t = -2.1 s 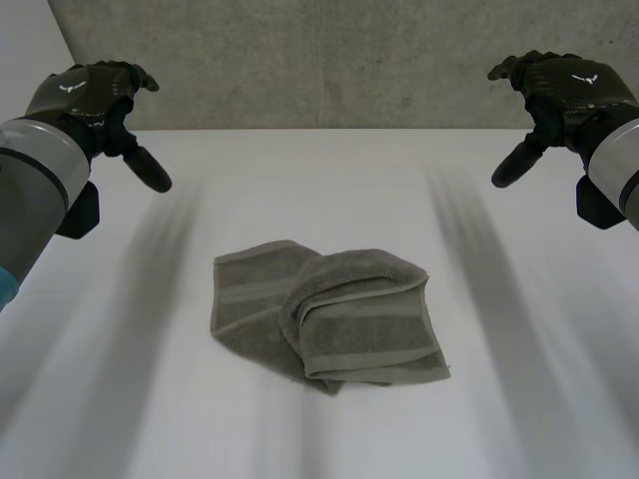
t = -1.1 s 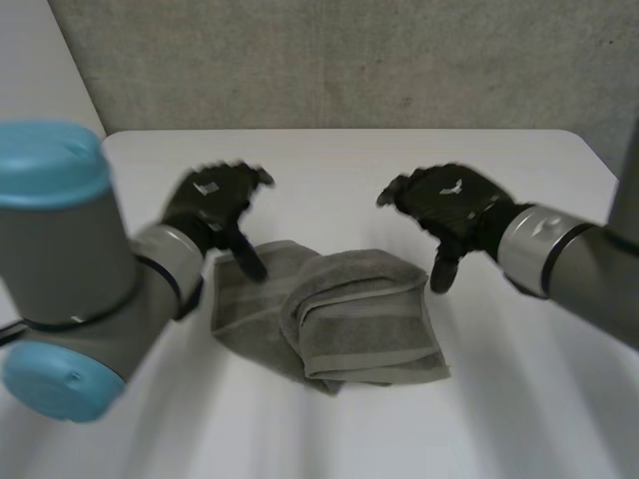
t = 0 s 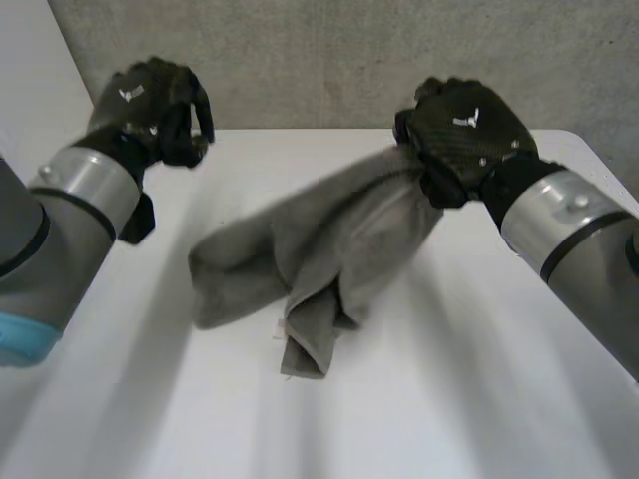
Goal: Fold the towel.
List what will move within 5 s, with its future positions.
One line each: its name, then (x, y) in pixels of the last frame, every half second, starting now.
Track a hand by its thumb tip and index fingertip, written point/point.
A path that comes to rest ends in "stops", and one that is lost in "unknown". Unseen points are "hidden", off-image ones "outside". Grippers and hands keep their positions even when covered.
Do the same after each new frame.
gray towel: (315, 254) (331, 302) (332, 256) (318, 236) (298, 280) (314, 294) (332, 304) (344, 300) (357, 297) (364, 295) (364, 297)
left robot hand: (201, 150)/(210, 139) (266, 309)/(280, 237) (260, 226)/(271, 174) (244, 189)/(253, 159) (234, 287)/(247, 250) (207, 293)/(225, 237) (186, 315)/(194, 262) (201, 311)/(210, 269) (216, 306)/(226, 276) (231, 309)/(241, 285) (244, 323)/(255, 296)
right robot hand: (423, 178)/(402, 146) (427, 283)/(392, 224) (420, 196)/(394, 151) (415, 179)/(389, 147) (420, 308)/(375, 261) (431, 304)/(378, 216) (404, 275)/(362, 201) (417, 265)/(383, 212) (430, 256)/(404, 223) (429, 250)/(407, 225) (407, 250)/(382, 214)

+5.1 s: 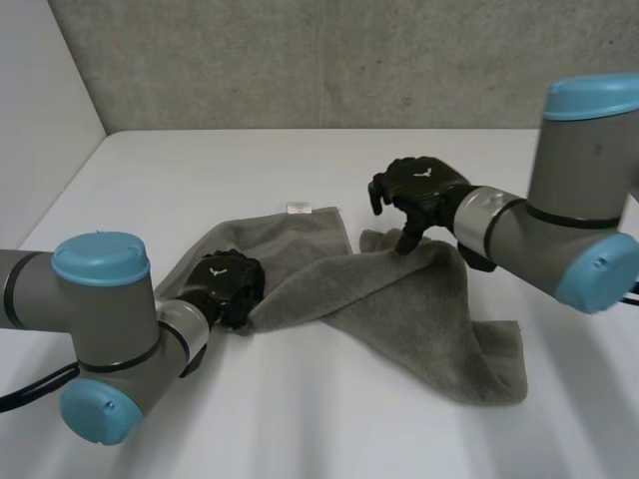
gray towel: (364, 297) (364, 299) (373, 290) (358, 243) (354, 239) (346, 238) (344, 235) (349, 247) (352, 259) (343, 261) (336, 196)
left robot hand: (247, 325)/(258, 298) (247, 318)/(258, 288) (222, 263)/(234, 242) (232, 224)/(245, 200) (250, 297)/(268, 267) (281, 333)/(312, 267) (300, 323)/(318, 280) (270, 307)/(282, 275) (232, 296)/(243, 267) (212, 297)/(222, 268) (185, 190)/(193, 164)
right robot hand: (402, 249)/(377, 212) (371, 278)/(348, 254) (398, 255)/(365, 234) (410, 204)/(390, 180) (427, 297)/(405, 270) (432, 279)/(416, 254) (438, 246)/(422, 220) (453, 280)/(425, 237) (468, 316)/(433, 265) (473, 300)/(455, 279) (483, 305)/(462, 288)

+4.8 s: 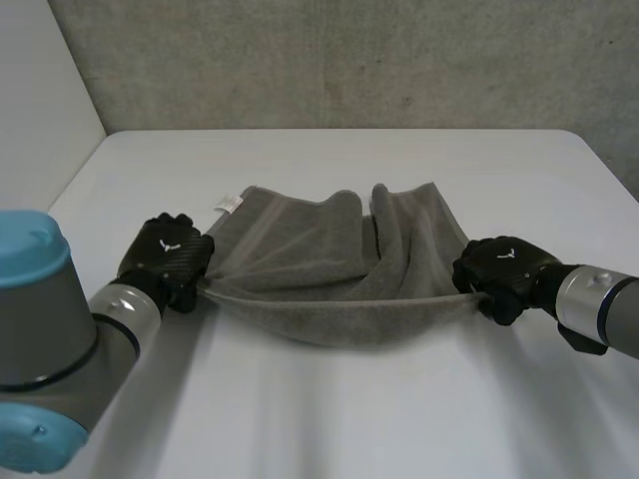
gray towel: (337, 267) (334, 90) (349, 222) (350, 238) (357, 235) (360, 234) (350, 249) (340, 265) (333, 273) (330, 270) (326, 267)
left robot hand: (198, 297)/(208, 269) (165, 30)/(172, 5) (203, 247)/(220, 220) (200, 280)/(214, 256) (173, 262)/(185, 236) (153, 232)/(165, 206) (165, 242)/(176, 217) (176, 252)/(187, 229) (174, 261)/(189, 229) (154, 268)/(178, 211) (141, 269)/(168, 201)
right robot hand: (483, 305)/(462, 288) outside (499, 239)/(482, 216) (508, 256)/(493, 234) (534, 239)/(519, 218) (542, 216)/(526, 197) (517, 218)/(499, 199) (491, 220)/(473, 201) (480, 224)/(457, 196) (490, 234)/(456, 180) (507, 225)/(480, 157)

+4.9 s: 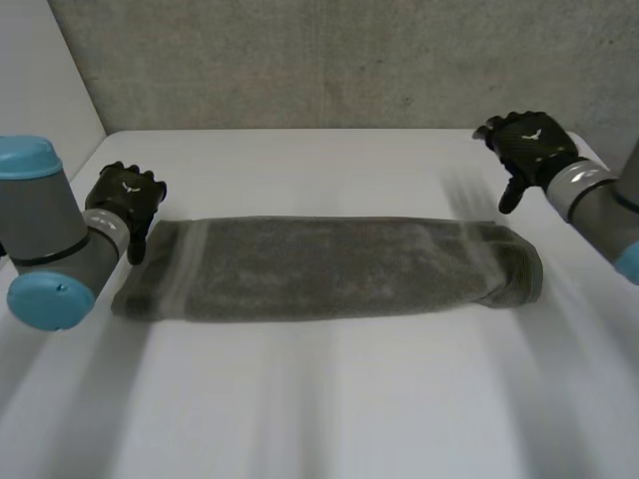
gray towel: (326, 267) (326, 267) (353, 270) (389, 274) (359, 281) stops
left robot hand: (136, 260)/(163, 194) (161, 304)/(189, 231) (171, 323)/(199, 247) (171, 326)/(199, 249) (171, 324)/(199, 247) (182, 304)/(210, 227) (302, 302)/(333, 219) (289, 286)/(287, 210) (248, 295)/(251, 215) (253, 303)/(271, 257) (252, 296)/(268, 262)
right robot hand: (504, 210)/(475, 136) (520, 287)/(499, 241) (558, 299)/(544, 270) (526, 256)/(509, 232) (305, 266)/(280, 244) (342, 289)/(283, 211) (457, 329)/(413, 249) (454, 323)/(420, 285) (452, 326)/(418, 291) (455, 324)/(421, 289) (454, 321)/(426, 289)

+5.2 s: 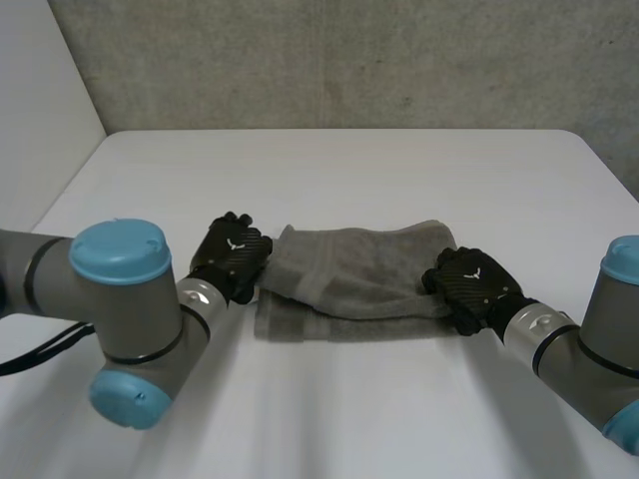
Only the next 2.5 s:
gray towel: (355, 282) (363, 286) (369, 289) (359, 292) (338, 294) (318, 296)
left robot hand: (252, 292)/(267, 263) (260, 338)/(275, 308) (243, 340)/(262, 271) (244, 338)/(263, 255) (257, 335)/(271, 255) (270, 332)/(280, 255)
right robot hand: (453, 320)/(427, 288) (471, 322)/(444, 293) (482, 322)/(459, 293) (461, 319)/(438, 281) (419, 314)/(395, 260) (376, 310)/(351, 239)

